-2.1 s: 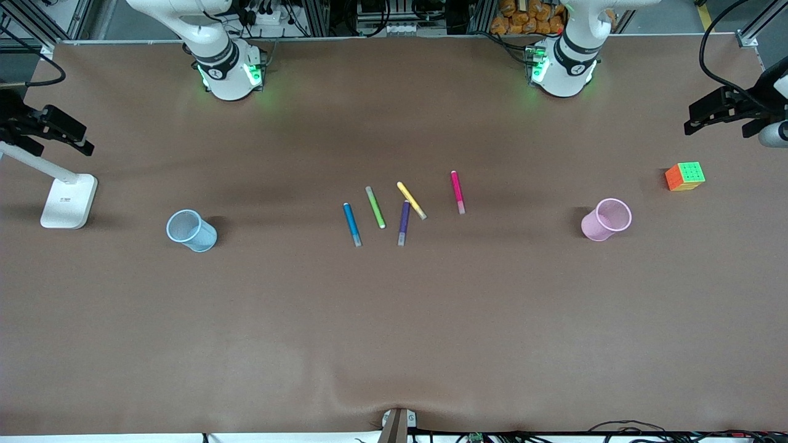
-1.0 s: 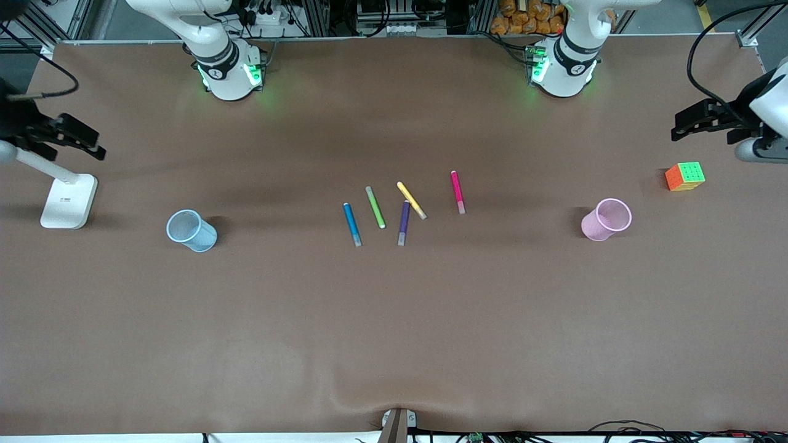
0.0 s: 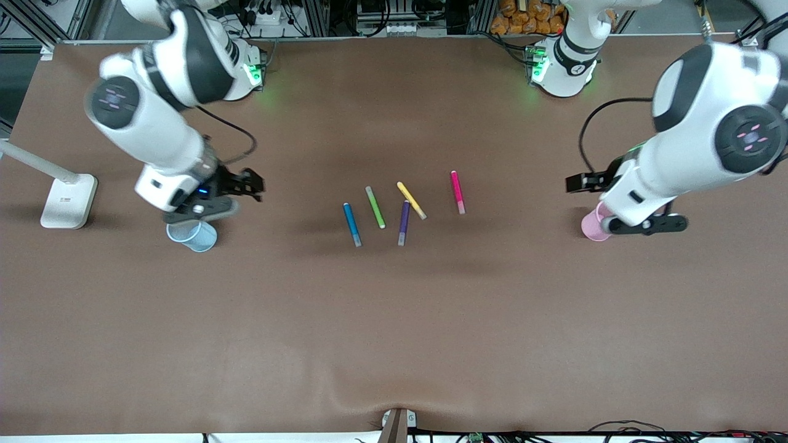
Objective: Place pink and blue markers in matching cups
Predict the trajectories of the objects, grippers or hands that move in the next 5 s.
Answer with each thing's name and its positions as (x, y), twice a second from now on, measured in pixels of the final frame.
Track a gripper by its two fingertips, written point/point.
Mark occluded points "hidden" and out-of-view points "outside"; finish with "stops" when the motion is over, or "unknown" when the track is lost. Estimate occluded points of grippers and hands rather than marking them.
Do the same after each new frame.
pink marker: (457, 192) (457, 192) (457, 192) (457, 192) (457, 192) (457, 192) (457, 192) (459, 193) (474, 206) hidden hidden
robot's left gripper: (574, 193)/(617, 191) (514, 204)/(553, 198) (470, 207)/(504, 199) (459, 207)/(491, 200) (451, 211)/(478, 205) (448, 206)/(470, 201) (452, 205)/(467, 201) (457, 205)/(462, 204) (482, 223)/(488, 222) (569, 249)/(576, 247) (629, 236)/(637, 233)
robot's right gripper: (218, 208)/(258, 199) (297, 232)/(330, 223) (318, 242)/(349, 231) (328, 246)/(358, 236) (336, 246)/(358, 239) (342, 245)/(361, 238) (347, 243)/(362, 238) (352, 244)/(357, 242) (340, 258)/(345, 256) (304, 266)/(310, 263) (275, 259)/(281, 256)

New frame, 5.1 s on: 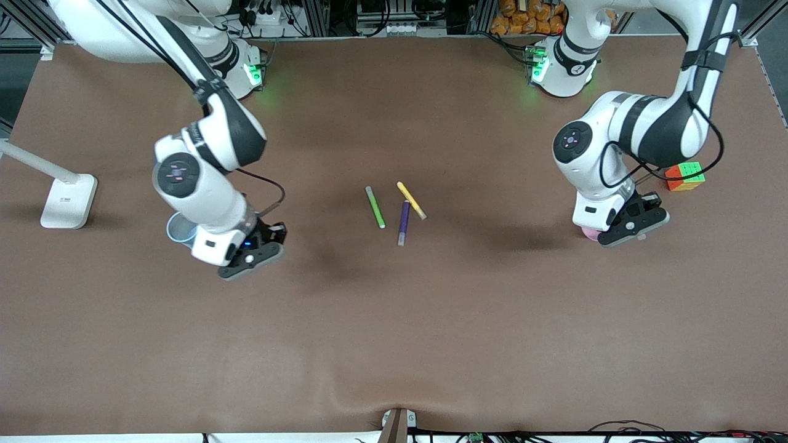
blue marker: hidden (198, 226) (181, 235) (169, 240) (177, 237) (183, 234) (186, 231) stops
robot's left gripper: (632, 234)/(639, 231) (624, 234)/(631, 231) (627, 241)/(633, 237) (617, 243)/(630, 236) (609, 255)/(644, 235) (604, 265)/(643, 248) (619, 265)/(664, 256) (641, 216)/(690, 210) (674, 149)/(728, 151) (684, 137)/(735, 142) (683, 130)/(735, 134)
robot's right gripper: (270, 258)/(276, 255) (205, 253)/(212, 249) (178, 251)/(183, 246) (174, 254)/(178, 248) (176, 249)/(179, 242) (184, 238)/(186, 231) (187, 231)/(188, 224) (191, 231)/(193, 222) (179, 243)/(185, 209) (166, 255)/(172, 217) (145, 241)/(162, 205)

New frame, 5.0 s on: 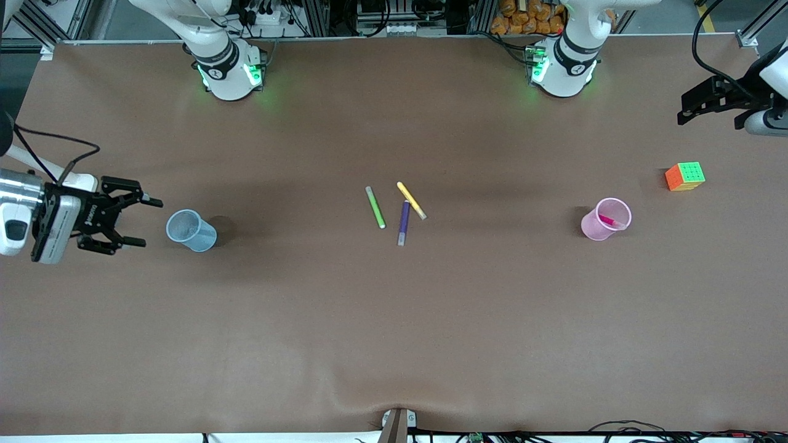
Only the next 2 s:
robot's right gripper: (146, 242)/(162, 205) (101, 210)/(137, 185) (81, 181)/(129, 172) (74, 178)/(122, 175) (71, 178)/(118, 175)

